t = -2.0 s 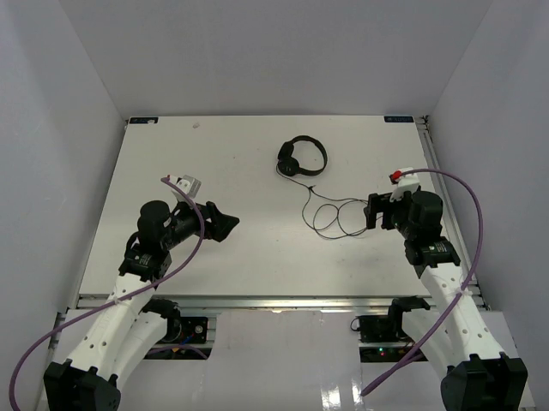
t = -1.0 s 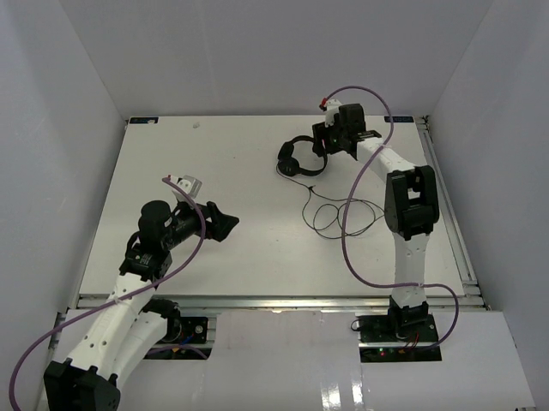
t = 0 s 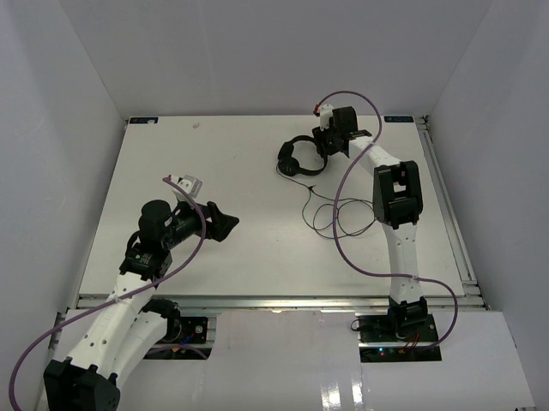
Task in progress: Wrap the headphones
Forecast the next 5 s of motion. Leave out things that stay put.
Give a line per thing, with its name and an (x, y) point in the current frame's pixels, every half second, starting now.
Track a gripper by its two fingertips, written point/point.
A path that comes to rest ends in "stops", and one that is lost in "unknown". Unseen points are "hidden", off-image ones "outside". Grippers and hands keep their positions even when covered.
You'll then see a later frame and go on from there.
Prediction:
black headphones: (302, 156) (301, 156) (302, 160) (317, 177) (337, 194) (341, 201) (338, 203) (338, 202) (341, 199) (345, 219) (348, 234)
thin black headphone cable: (335, 212) (335, 212) (335, 212) (340, 215) (344, 216) (344, 217) (343, 223) (342, 223) (341, 222) (334, 227) (331, 222)
robot's left gripper: (217, 210)/(238, 218) (217, 210)/(238, 219) (217, 210)/(238, 218) (227, 210)/(246, 221) (280, 256)/(293, 275) (294, 256)/(310, 278) (307, 240)/(322, 261) (317, 245)/(328, 262) (331, 245)/(334, 249) (314, 250)/(314, 250) (299, 225)/(299, 225)
robot's right gripper: (318, 151)/(327, 147) (319, 156)/(325, 153) (322, 153)/(323, 153) (336, 170)/(337, 170) (366, 171)/(367, 171) (364, 180)/(365, 180) (358, 174)/(359, 173) (357, 171)/(358, 171) (359, 171)/(359, 170) (358, 174)/(358, 174) (357, 194)/(358, 193)

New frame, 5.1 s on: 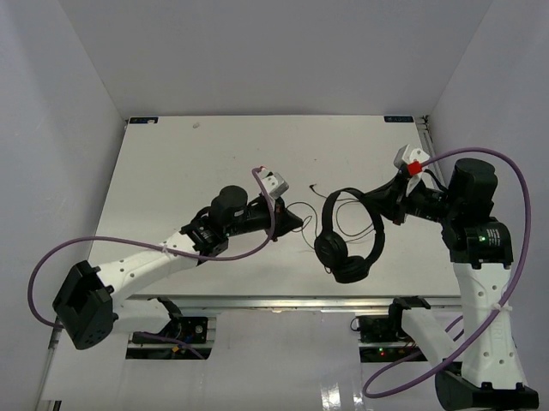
black headphones: (348, 237) (348, 228) (338, 219) (329, 216) (327, 206) (323, 199) (322, 186) (324, 176) (317, 165) stops
thin black headphone cable: (331, 220) (330, 218) (331, 218) (336, 219) (339, 222) (340, 222) (341, 224) (346, 223) (345, 206) stops
robot's left gripper: (302, 223)/(302, 223) (296, 220)/(296, 220) (299, 236)/(299, 236) (306, 243)/(306, 243) (309, 249)/(309, 249) (328, 221)/(328, 221) (329, 227)/(334, 227) (339, 241)/(349, 244) (322, 251)/(330, 259) (321, 240)/(336, 263) (343, 235)/(358, 259)
robot's right gripper: (360, 197)/(360, 195) (369, 200)/(370, 199) (358, 196)/(359, 196) (349, 194)/(350, 193) (347, 184)/(348, 184) (345, 182)/(346, 182) (344, 174)/(345, 174) (349, 168)/(350, 168) (346, 160)/(347, 160) stops

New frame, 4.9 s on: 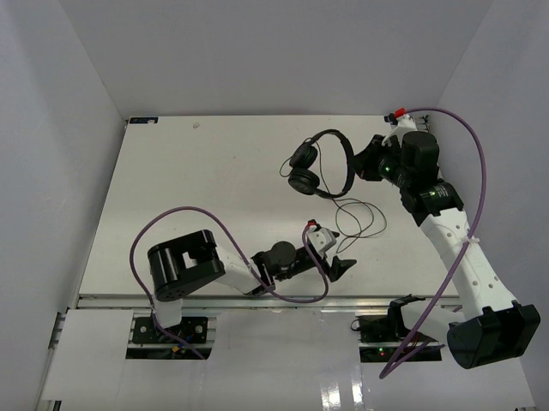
black headphones: (320, 164) (319, 167) (321, 171) (325, 182) (328, 187) (334, 178) (356, 149) (377, 139) (374, 163) (348, 198) (329, 227)
thin black headphone cable: (345, 205) (344, 205) (340, 207) (327, 218) (317, 224) (311, 233) (298, 218) (276, 201) (261, 197) (255, 195) (256, 194)
robot's left gripper: (341, 235)/(356, 260) (349, 247)/(352, 251) (338, 252)/(338, 252) (304, 247)/(304, 247) (298, 241)/(298, 241) (292, 231)/(292, 231) (260, 223)/(260, 223) (224, 218)/(224, 218) (189, 188)/(189, 188) (210, 155)/(210, 155) (212, 106)/(212, 106)
robot's right gripper: (348, 160)/(349, 160) (346, 162)/(347, 162) (347, 165)/(348, 165) (349, 167)/(350, 166) (347, 171)/(348, 170) (358, 161)/(359, 161) (389, 136)/(390, 135) (424, 114)/(425, 114) (409, 162)/(411, 162) (373, 183)/(374, 182) (339, 204)/(339, 203)

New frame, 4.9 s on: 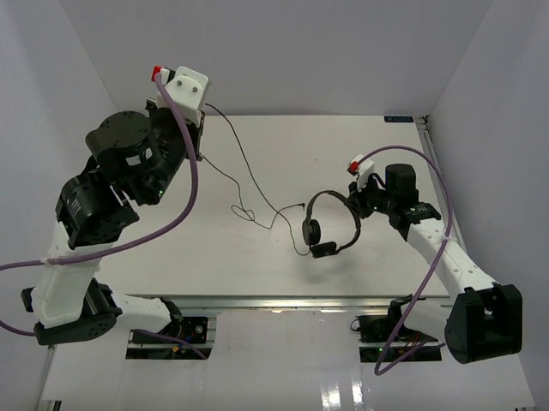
black headphones: (330, 226) (323, 229) (330, 225) (331, 215) (329, 213) (329, 211) (329, 207) (329, 199) (330, 193) (331, 212) (331, 219)
thin black headphone cable: (255, 192) (262, 201) (259, 227) (259, 235) (263, 233) (266, 233) (267, 233) (267, 232) (267, 231) (265, 230) (262, 228)
robot's left gripper: (202, 110)/(202, 110) (236, 112)/(236, 112) (229, 189)/(229, 189) (244, 214)/(259, 218) (240, 203)/(262, 217) (265, 231)/(277, 254) (275, 233)/(286, 254) (279, 239)/(288, 258) (291, 251)/(291, 251) (291, 232)/(291, 232) (273, 215)/(273, 215)
robot's right gripper: (343, 201)/(344, 201) (335, 201)/(336, 201) (349, 194)/(350, 193) (348, 187)/(349, 186) (345, 180)/(346, 179) (343, 174)/(344, 173) (342, 175)/(343, 174) (341, 170)/(341, 169) (345, 162)/(346, 161) (345, 179)/(345, 178) (348, 194)/(349, 193)

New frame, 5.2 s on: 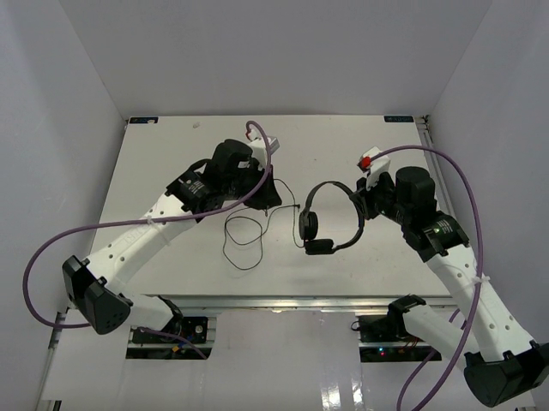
black headphones: (330, 219) (322, 209) (315, 201) (309, 196) (305, 192) (303, 188) (303, 191) (300, 187) (307, 176) (310, 167) (315, 163)
thin black headphone cable: (262, 228) (259, 227) (256, 228) (255, 232) (254, 235) (254, 233) (256, 233) (257, 234) (262, 232) (273, 227) (280, 218)
robot's left gripper: (281, 202)/(281, 202) (280, 215)/(280, 215) (289, 222)/(289, 222) (304, 212)/(304, 212) (300, 215)/(300, 215) (286, 208)/(286, 208) (276, 210)/(276, 210) (305, 211)/(305, 211) (316, 217)/(325, 216) (325, 244)/(337, 251) (311, 247)/(322, 261)
robot's right gripper: (349, 195)/(350, 194) (344, 188)/(345, 188) (331, 185)/(332, 184) (325, 179)/(326, 179) (325, 175)/(326, 175) (324, 172)/(325, 171) (321, 171)/(322, 171) (318, 170)/(319, 170) (325, 165)/(327, 165) (335, 156)/(336, 156) (342, 155)/(343, 155)

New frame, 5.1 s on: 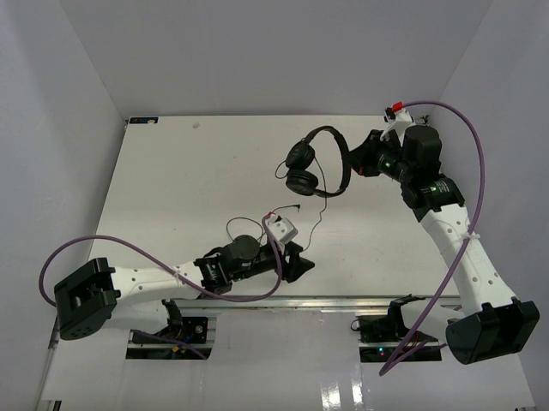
black headphones: (317, 162) (320, 168) (321, 180) (322, 189) (327, 209) (335, 230) (333, 226) (317, 201) (311, 184) (311, 176) (313, 169)
thin black headphone cable: (280, 215) (282, 217) (282, 222) (283, 224) (280, 228) (276, 235) (274, 235) (268, 232) (271, 229) (279, 224) (286, 219)
robot's left gripper: (304, 249)/(315, 263) (292, 245)/(305, 264) (296, 248)/(308, 268) (309, 245)/(309, 245) (281, 229)/(281, 229) (280, 209)/(280, 209) (290, 232)/(290, 232) (304, 221)/(304, 221) (325, 211)/(327, 210) (332, 256)/(337, 259) (314, 267)/(317, 271)
robot's right gripper: (343, 155)/(344, 155) (346, 157)/(347, 156) (341, 163)/(342, 163) (341, 167)/(341, 166) (341, 182)/(342, 181) (346, 203)/(346, 202) (343, 198)/(344, 197) (340, 180)/(341, 180) (336, 175)/(337, 175) (339, 160)/(340, 160) (346, 152)/(347, 152)

